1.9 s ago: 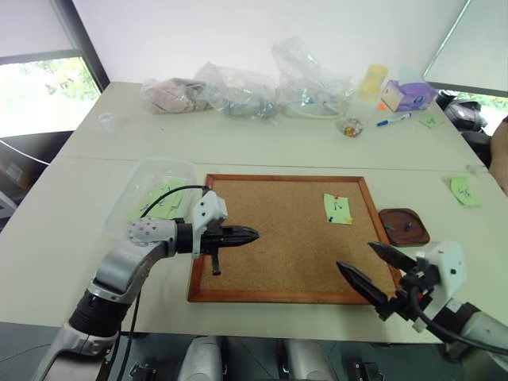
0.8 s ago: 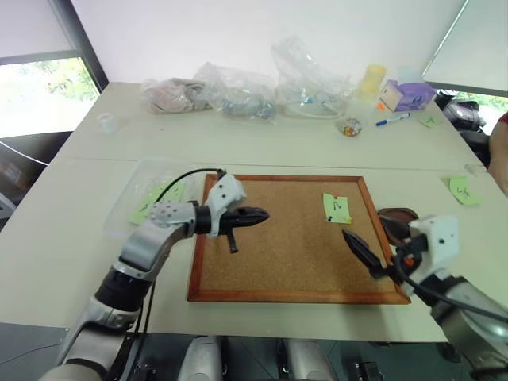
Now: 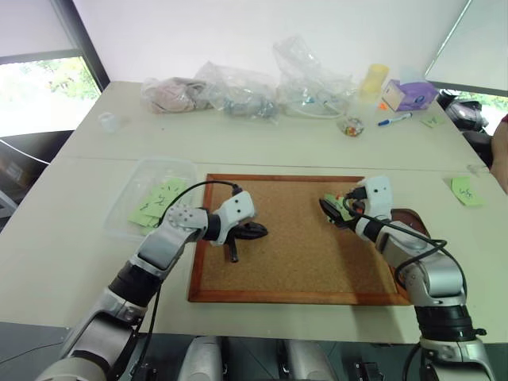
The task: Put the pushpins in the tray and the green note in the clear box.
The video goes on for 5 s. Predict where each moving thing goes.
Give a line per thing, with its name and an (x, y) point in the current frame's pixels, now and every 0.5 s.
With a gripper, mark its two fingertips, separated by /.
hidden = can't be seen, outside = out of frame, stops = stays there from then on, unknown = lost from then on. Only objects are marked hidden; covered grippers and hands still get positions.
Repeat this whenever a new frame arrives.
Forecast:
red pushpin: (336, 198) hidden hidden hidden hidden hidden hidden hidden hidden (424, 234) (424, 234)
right gripper: (319, 199)/(352, 192) (335, 195)/(339, 194) (347, 179)/(351, 178) (394, 215)/(398, 214) (397, 225)/(403, 223) (388, 222)/(415, 222) (389, 219)/(416, 221) (389, 217)/(418, 220) (368, 217)/(398, 217) (342, 218)/(374, 215) (344, 218)/(360, 216)

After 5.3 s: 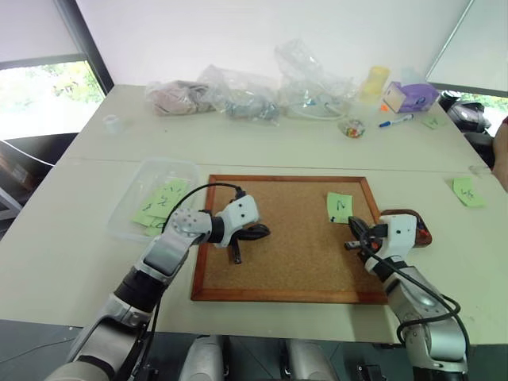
yellow pushpin: hidden (353, 221) (353, 221) hidden hidden hidden (399, 229) hidden hidden hidden (401, 230)
right gripper: (349, 217)/(352, 217) (349, 211)/(365, 209) (334, 216)/(364, 214) (345, 215)/(363, 213) (357, 212)/(363, 211) (384, 220)/(387, 219) (393, 223)/(410, 224) (376, 213)/(408, 213) (329, 210)/(364, 204) (330, 214)/(350, 210) (331, 218)/(337, 217)

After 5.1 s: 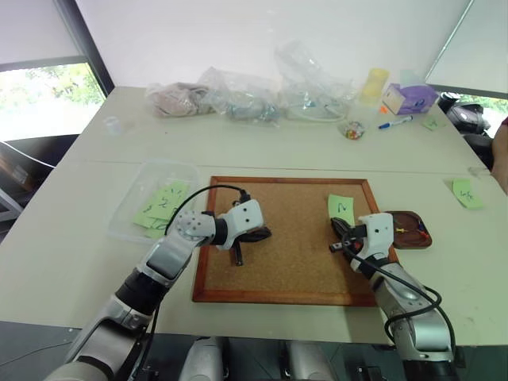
green paper note: (341, 210) (349, 201) (357, 185) (350, 172) (341, 173) (313, 143) (250, 115) (258, 182) (252, 186) (240, 189) (204, 196)
left gripper: (271, 234)/(270, 232) (274, 213)/(267, 207) (292, 179)/(280, 171) (348, 168)/(339, 166) (354, 171)/(348, 169) (324, 140)/(321, 138) (261, 112)/(259, 110) (267, 182)/(265, 180) (261, 186)/(259, 184) (249, 189)/(246, 185) (212, 191)/(204, 183)
right gripper: (331, 219)/(334, 218) (339, 210)/(343, 208) (348, 193)/(352, 192) (343, 184)/(347, 182) (339, 181)/(343, 180) (371, 179)/(375, 177) (419, 209)/(423, 208) (406, 220)/(409, 219) (405, 214)/(419, 220) (394, 211)/(414, 218) (336, 220)/(358, 212)

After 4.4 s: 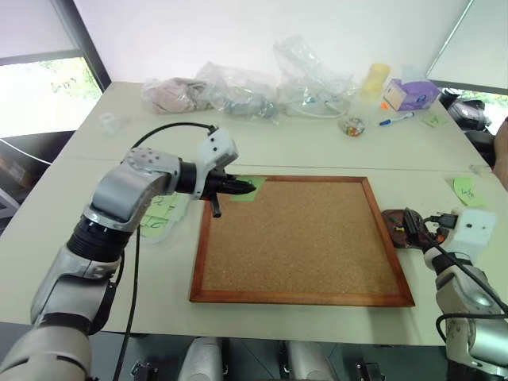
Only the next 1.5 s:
green paper note: (248, 188) (211, 194) (174, 201) (159, 204)
left gripper: (256, 188)/(255, 186) (219, 190)/(212, 183) (182, 193)/(169, 181) (167, 186)/(152, 171)
right gripper: (406, 209)/(425, 219) (348, 218)/(370, 213) (290, 228)/(314, 208) (271, 230)/(295, 204)

